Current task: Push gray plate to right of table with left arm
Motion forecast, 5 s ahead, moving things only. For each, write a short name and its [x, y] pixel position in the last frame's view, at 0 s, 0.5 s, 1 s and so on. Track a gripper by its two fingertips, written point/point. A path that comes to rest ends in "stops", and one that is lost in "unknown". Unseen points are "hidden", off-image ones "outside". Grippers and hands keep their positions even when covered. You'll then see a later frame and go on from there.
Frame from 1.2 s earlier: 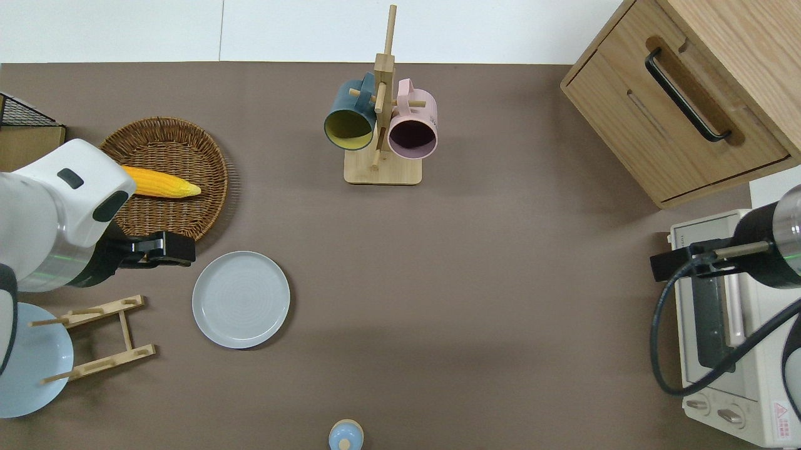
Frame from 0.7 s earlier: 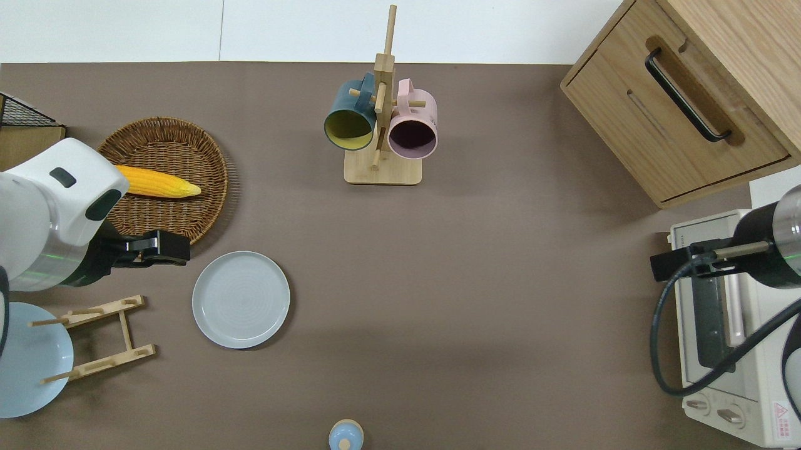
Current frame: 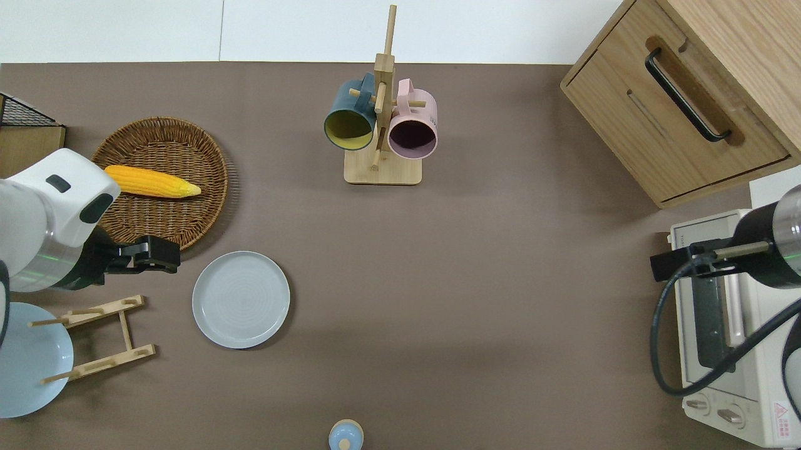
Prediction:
gray plate: [240, 299] [240, 299] [240, 299] [240, 299] [240, 299] [240, 299] [240, 299] [248, 302] [272, 306] [297, 308] [345, 304]
left gripper: [179, 249]/[178, 265] [184, 258]/[182, 274] [188, 268]/[187, 283] [199, 280]/[199, 294] [212, 293]/[212, 305] [218, 302]/[217, 314] [214, 303]/[213, 316] [218, 302]/[216, 314] [239, 301]/[238, 312] [264, 302]/[264, 313] [315, 299]/[315, 310]

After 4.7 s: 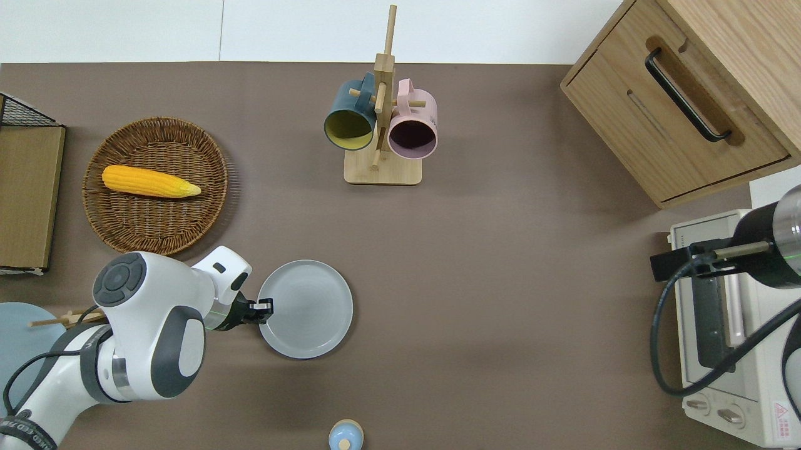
gray plate: [305, 309] [379, 299] [421, 304] [447, 313] [464, 318] [483, 320] stops
left gripper: [272, 302]/[272, 314] [352, 295]/[354, 307] [397, 300]/[398, 311] [424, 312]/[426, 323] [442, 316]/[443, 328] [465, 318]/[467, 329] [438, 301]/[439, 312] [338, 270]/[338, 283] [257, 275]/[257, 290] [227, 281]/[227, 296] [197, 286]/[197, 302]

